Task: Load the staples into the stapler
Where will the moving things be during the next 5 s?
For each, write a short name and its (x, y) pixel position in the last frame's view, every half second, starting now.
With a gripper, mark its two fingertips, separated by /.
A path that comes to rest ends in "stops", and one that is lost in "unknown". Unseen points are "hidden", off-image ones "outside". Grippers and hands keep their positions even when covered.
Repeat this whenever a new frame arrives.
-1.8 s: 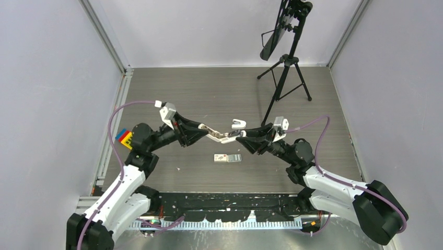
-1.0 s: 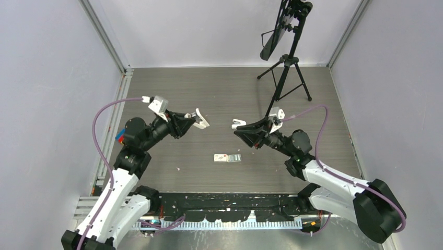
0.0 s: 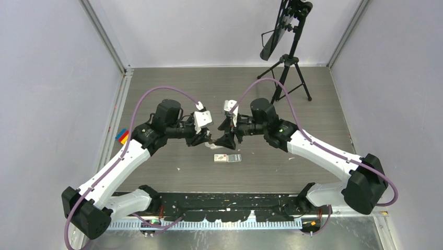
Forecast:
large white stapler: (211, 142) (212, 141) (212, 139) (213, 136) (213, 133) (213, 131) (213, 131) (213, 131) (217, 133) (222, 137) (222, 142)
robot's left gripper: (209, 132)/(211, 139) (208, 130)/(210, 137) (206, 129)/(209, 135) (200, 124)/(204, 130) (193, 121)/(198, 123) (199, 120)/(203, 123) (195, 120)/(199, 123) (193, 123)/(196, 124) (192, 119)/(200, 124) (199, 117)/(210, 135) (224, 126)/(226, 144)
robot's right gripper: (216, 143)/(218, 129) (218, 145)/(221, 136) (217, 144)/(220, 137) (220, 143)/(222, 138) (220, 136)/(221, 131) (220, 136)/(222, 131) (221, 135)/(223, 130) (221, 135)/(223, 130) (223, 137)/(225, 132) (224, 142)/(226, 137) (225, 146)/(227, 141)

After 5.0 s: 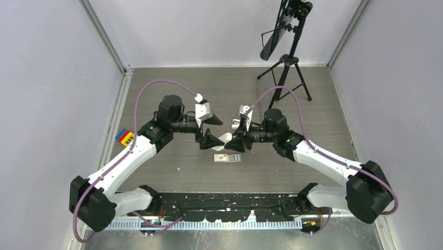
large white stapler: (222, 142) (222, 143) (223, 138) (224, 130) (224, 126) (224, 125) (224, 126) (222, 130) (219, 135) (218, 136) (206, 138)
robot's left gripper: (223, 125)/(225, 143) (232, 133)/(232, 146) (227, 130)/(227, 135) (206, 121)/(208, 126) (201, 122)/(203, 125) (199, 125)/(201, 127) (188, 106)/(200, 118) (211, 112)/(218, 130) (226, 129)/(228, 142) (228, 135)/(229, 139) (217, 136)/(217, 140)
robot's right gripper: (225, 146)/(227, 141) (226, 147)/(227, 142) (227, 141)/(229, 136) (235, 128)/(237, 123) (239, 123)/(239, 118) (237, 124)/(238, 120) (238, 123)/(239, 119) (234, 129)/(235, 125) (231, 133)/(232, 128) (231, 134)/(232, 129) (236, 137)/(241, 124)

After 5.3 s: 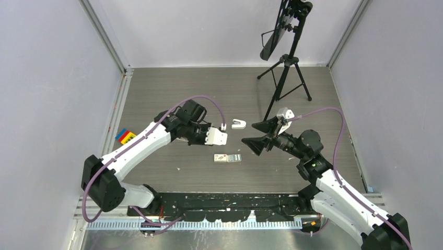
large white stapler: (195, 139) hidden hidden hidden hidden (189, 148) stops
robot's left gripper: (206, 139)/(206, 143) (193, 146)/(191, 149) (190, 149)/(188, 152) (192, 147)/(189, 151) (198, 132)/(188, 150) (193, 123)/(200, 144) (174, 127)/(193, 141) (168, 126)/(188, 138) (169, 126)/(188, 138) (170, 126)/(189, 138) (174, 128)/(193, 140)
robot's right gripper: (243, 138)/(252, 125) (244, 140)/(254, 128) (244, 141)/(253, 129) (243, 141)/(253, 129) (243, 141)/(255, 131) (241, 134)/(256, 126) (233, 114)/(249, 106) (237, 119)/(244, 114) (236, 122)/(242, 118) (236, 122)/(239, 120) (240, 126)/(241, 126)

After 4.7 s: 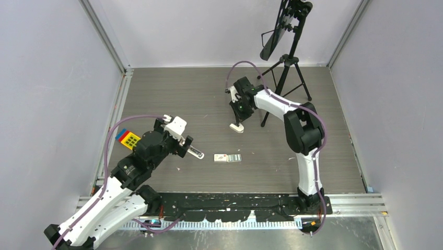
small white stapler: (237, 127) (233, 124) (229, 124) (229, 123) (229, 122) (229, 124) (231, 138) (232, 152) (231, 151) stops
robot's left gripper: (171, 126)/(190, 138) (179, 128)/(197, 138) (201, 126)/(217, 132) (216, 121)/(228, 122) (223, 120)/(229, 120) (225, 120)/(228, 121) (229, 135)/(230, 138) (229, 148)/(229, 153) stops
robot's right gripper: (238, 123)/(239, 122) (239, 122)/(239, 122) (234, 120)/(234, 120) (234, 120)/(235, 120) (234, 120)/(234, 120) (231, 122)/(238, 121) (236, 143)/(246, 130) (235, 160)/(239, 146) (231, 160)/(233, 149) (228, 158)/(230, 150) (227, 156)/(229, 150)

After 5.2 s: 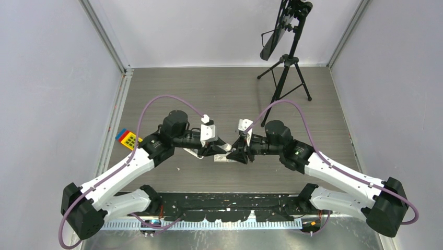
small white stapler: (228, 150) (228, 146) (228, 143) (227, 136) (229, 132) (226, 134) (225, 134) (224, 134) (222, 133) (219, 135) (218, 136)
robot's left gripper: (226, 146)/(226, 151) (225, 142)/(225, 147) (221, 136)/(223, 139) (216, 132)/(218, 134) (208, 123)/(212, 126) (191, 117)/(205, 123) (207, 122)/(217, 137) (206, 124)/(221, 126) (205, 134)/(218, 124) (207, 140)/(219, 129) (213, 138)/(220, 129)
robot's right gripper: (227, 156)/(229, 149) (228, 153)/(230, 146) (231, 149)/(233, 143) (232, 143)/(234, 137) (234, 140)/(236, 134) (230, 142)/(233, 136) (225, 141)/(228, 135) (225, 137)/(228, 131) (223, 136)/(226, 130) (222, 139)/(225, 133) (221, 141)/(224, 135)

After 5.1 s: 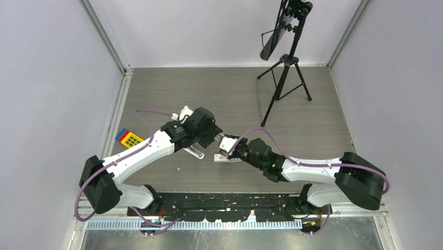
robot's left gripper: (214, 139)/(221, 131) (216, 138)/(220, 133) (210, 133)/(215, 129) (210, 130)/(215, 128) (210, 133)/(215, 132) (206, 136)/(218, 132) (197, 121)/(218, 116) (175, 105)/(199, 107) (160, 114)/(184, 119) (155, 114)/(179, 119) (156, 114)/(180, 119)
robot's right gripper: (221, 141)/(224, 135) (221, 141)/(224, 135) (227, 142)/(238, 129) (243, 140)/(257, 128) (247, 139)/(263, 129) (249, 140)/(266, 130) (252, 133)/(273, 130) (238, 141)/(258, 139) (234, 150)/(247, 149) (231, 154)/(236, 153) (229, 155)/(233, 154)

